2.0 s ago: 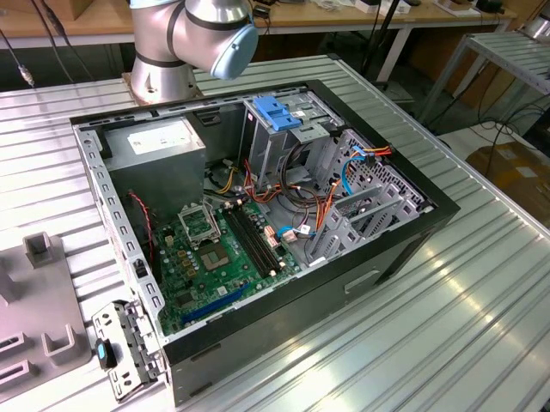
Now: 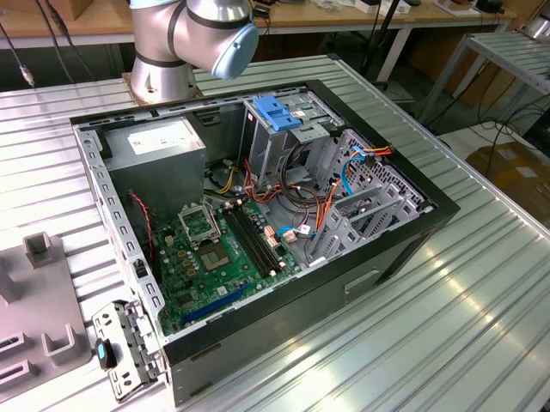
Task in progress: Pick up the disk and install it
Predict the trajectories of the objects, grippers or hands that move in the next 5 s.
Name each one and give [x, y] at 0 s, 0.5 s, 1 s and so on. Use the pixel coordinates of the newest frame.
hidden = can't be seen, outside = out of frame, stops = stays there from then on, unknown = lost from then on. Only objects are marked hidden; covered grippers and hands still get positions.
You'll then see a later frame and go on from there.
hard disk in blue caddy: hidden hidden [2, 120] [3, 114] [5, 109] [6, 106] [7, 102] [8, 99] [10, 94] [11, 90] [13, 84]

